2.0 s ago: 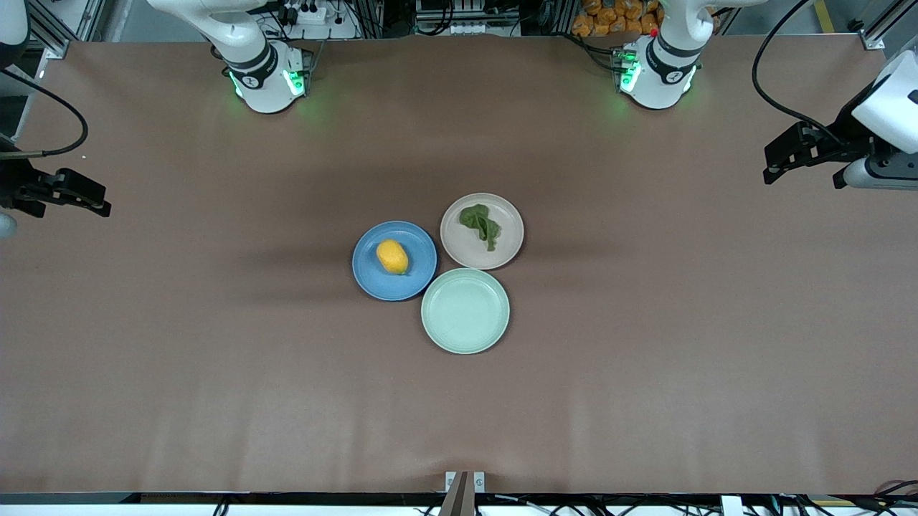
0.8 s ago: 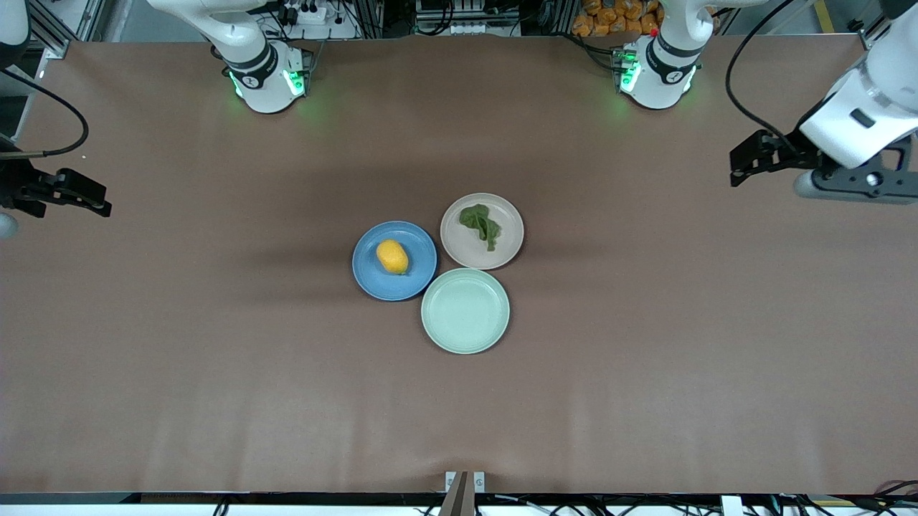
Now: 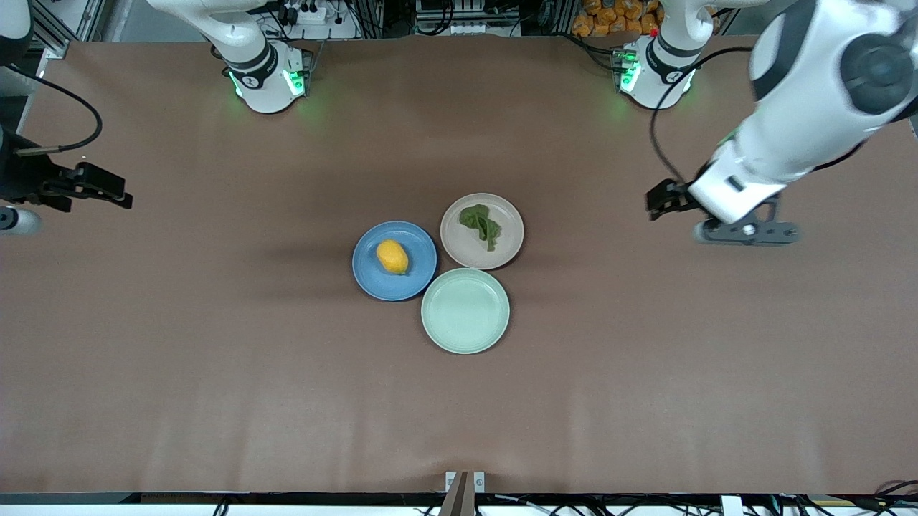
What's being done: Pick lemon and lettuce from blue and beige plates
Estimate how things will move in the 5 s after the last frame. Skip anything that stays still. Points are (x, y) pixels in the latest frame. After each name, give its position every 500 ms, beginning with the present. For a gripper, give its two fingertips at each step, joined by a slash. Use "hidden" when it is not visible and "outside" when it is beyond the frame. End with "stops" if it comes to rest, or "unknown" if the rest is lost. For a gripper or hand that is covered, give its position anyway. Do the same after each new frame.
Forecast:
green lettuce leaf: (480, 225) (480, 225) (480, 225) (480, 225) hidden hidden hidden hidden hidden (488, 246) (545, 284)
robot's left gripper: (652, 217)/(704, 219) (593, 236)/(639, 232) (547, 247)/(589, 237) (512, 252)/(549, 237) (491, 251)/(526, 237) (470, 237)/(502, 223) (464, 229)/(497, 216) (468, 225)/(489, 216) (476, 226)/(478, 225) (483, 241)/(485, 241) (531, 279)/(532, 278)
robot's right gripper: (75, 206)/(130, 203) (150, 216)/(203, 206) (218, 237)/(265, 223) (273, 249)/(319, 239) (325, 261)/(368, 253) (351, 262)/(391, 255) (365, 259)/(403, 251) (372, 261)/(408, 252) (377, 263)/(412, 254) (382, 260)/(415, 251) (390, 258)/(410, 254)

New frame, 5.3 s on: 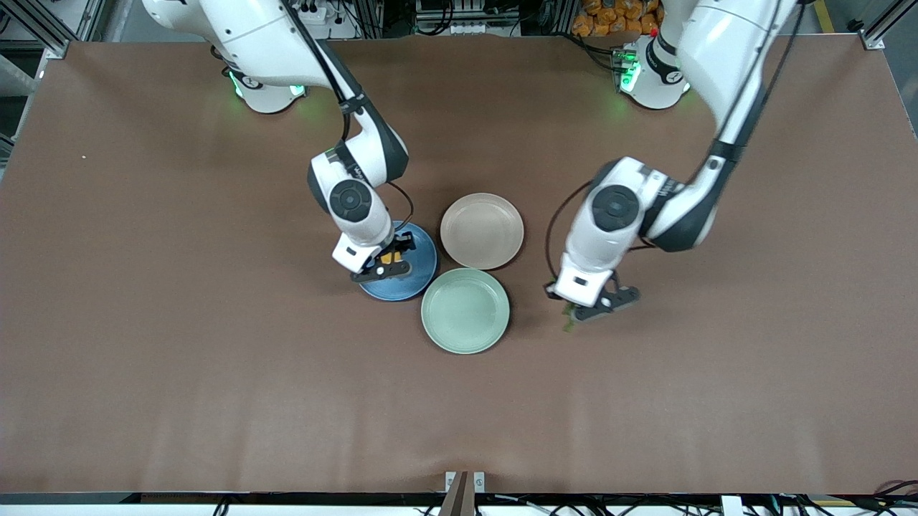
yellow lemon: (390, 257) (358, 271) (314, 284) (271, 292) (236, 297) (218, 295) (220, 289) stops
green lettuce leaf: (577, 305) (621, 319) (636, 319) (644, 317) stops
robot's left gripper: (566, 297)/(568, 297) (620, 312)/(622, 312) (633, 309)/(634, 309) (650, 304)/(652, 304) (647, 305)/(664, 304) (629, 290)/(669, 287) (624, 250)/(664, 249) (627, 237)/(670, 237) (654, 245)/(703, 245) (688, 235)/(743, 234) (711, 189)/(772, 195)
robot's right gripper: (379, 257)/(400, 252) (354, 265)/(376, 263) (311, 275)/(333, 273) (260, 286)/(284, 283) (233, 286)/(256, 285) (214, 288)/(236, 286) (217, 283)/(239, 283) (220, 283)/(241, 283) (211, 287)/(247, 288) (205, 293)/(241, 293) (186, 285)/(224, 285)

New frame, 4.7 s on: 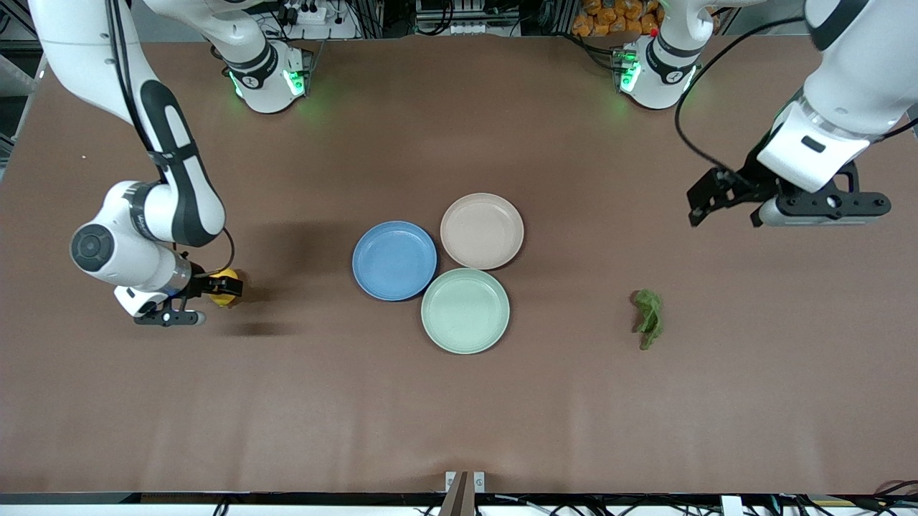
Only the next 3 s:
robot's left gripper: (694, 224)/(751, 223) (714, 184)/(776, 190) stops
robot's right gripper: (201, 293)/(238, 293) (178, 277)/(216, 277) (154, 250)/(196, 247) (102, 218)/(152, 213) (56, 190)/(114, 185) (49, 203)/(109, 198) (47, 212)/(107, 206)

